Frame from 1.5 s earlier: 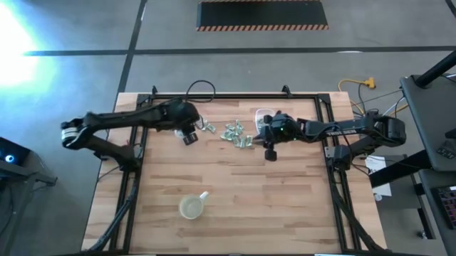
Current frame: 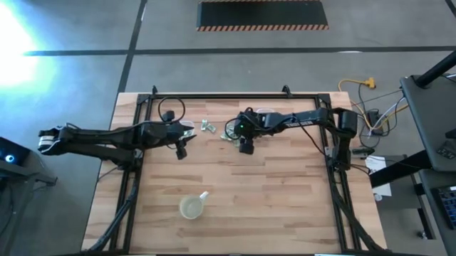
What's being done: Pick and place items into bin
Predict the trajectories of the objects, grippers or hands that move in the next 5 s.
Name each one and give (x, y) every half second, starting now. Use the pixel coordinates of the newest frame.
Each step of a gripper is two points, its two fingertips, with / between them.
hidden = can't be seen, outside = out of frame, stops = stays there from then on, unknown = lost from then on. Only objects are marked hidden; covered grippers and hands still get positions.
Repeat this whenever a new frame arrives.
robot's right gripper: (241, 139)/(243, 131) (243, 144)/(244, 136) (243, 141)/(244, 139) (242, 138)/(242, 138) (242, 144)/(243, 139) (243, 144)/(243, 141) (243, 142)/(243, 142) (242, 139)/(242, 139) (259, 119)/(259, 119) (264, 122)/(264, 121) (265, 125)/(266, 121)

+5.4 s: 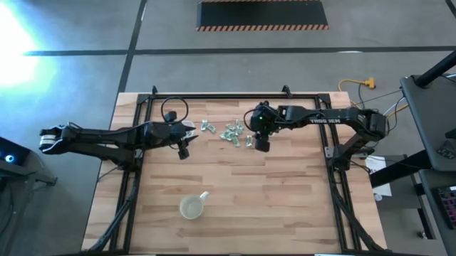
silver bolt: (249, 141) (249, 141) (249, 141) hidden hidden hidden hidden hidden hidden hidden (267, 123)
robot's left gripper: (196, 128)/(198, 134) (200, 129)/(202, 135) (200, 129)/(202, 135) (200, 129)/(202, 135) (200, 129)/(202, 135) (200, 129)/(202, 135) (200, 129)/(202, 135) (200, 129)/(202, 135) (203, 128)/(205, 134) (208, 123)/(209, 129) (209, 117)/(209, 123)
robot's right gripper: (253, 136)/(254, 132) (252, 146)/(252, 141) (249, 147)/(249, 142) (249, 147)/(249, 143) (249, 144)/(249, 144) (246, 135)/(246, 135) (264, 120)/(264, 119) (265, 122)/(266, 120) (259, 127)/(260, 123) (244, 149)/(244, 146) (249, 154)/(249, 151)

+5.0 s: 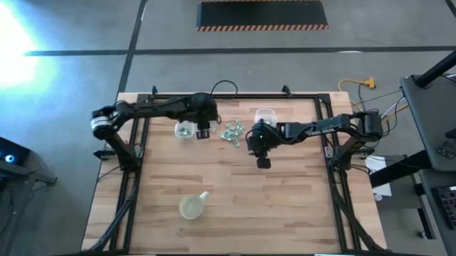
robot's left gripper: (209, 117)/(209, 123) (210, 124)/(210, 129) (211, 126)/(211, 131) (212, 127)/(212, 129) (212, 124)/(212, 124) (196, 121)/(196, 121) (187, 126)/(187, 127) (185, 130)/(185, 130) (184, 130)/(184, 130) (184, 123)/(186, 129) (195, 118)/(196, 124)

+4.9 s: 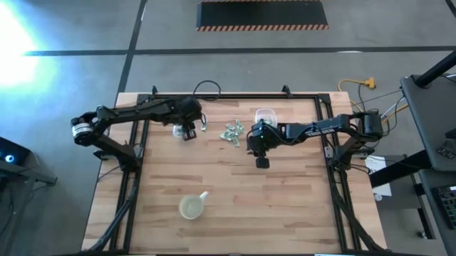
robot's left gripper: (191, 117)/(192, 123) (201, 118)/(202, 124) (203, 122)/(204, 128) (205, 126)/(205, 131) (205, 128)/(205, 131) (205, 127)/(205, 128) (199, 123)/(199, 123) (186, 128)/(186, 128) (187, 131)/(187, 132) (188, 132)/(188, 133) (191, 127)/(193, 131)

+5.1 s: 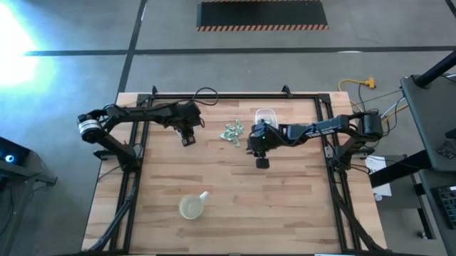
robot's left gripper: (191, 127)/(192, 132) (188, 124)/(189, 129) (206, 118)/(208, 124) (218, 124)/(219, 129) (220, 126)/(221, 131) (215, 118)/(216, 124) (206, 122)/(207, 129) (198, 131)/(199, 137) (196, 129)/(197, 136) (200, 130)/(201, 136) (202, 130)/(203, 136)
robot's right gripper: (247, 153)/(247, 151) (246, 153)/(246, 150) (246, 152)/(245, 150) (246, 152)/(246, 150) (246, 153)/(246, 150) (239, 142)/(240, 139) (236, 145)/(237, 139) (235, 144)/(236, 138) (237, 142)/(237, 141) (238, 139)/(238, 139) (262, 122)/(262, 122)

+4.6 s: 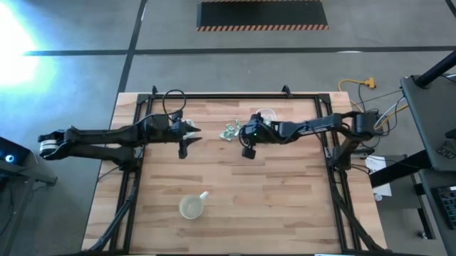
robot's right gripper: (240, 137)/(240, 137) (264, 120)/(264, 120) (267, 121)/(267, 121) (266, 122)/(268, 119) (252, 132)/(253, 127) (240, 141)/(241, 136) (236, 137)/(237, 132) (237, 137)/(238, 132) (237, 134)/(237, 133) stops

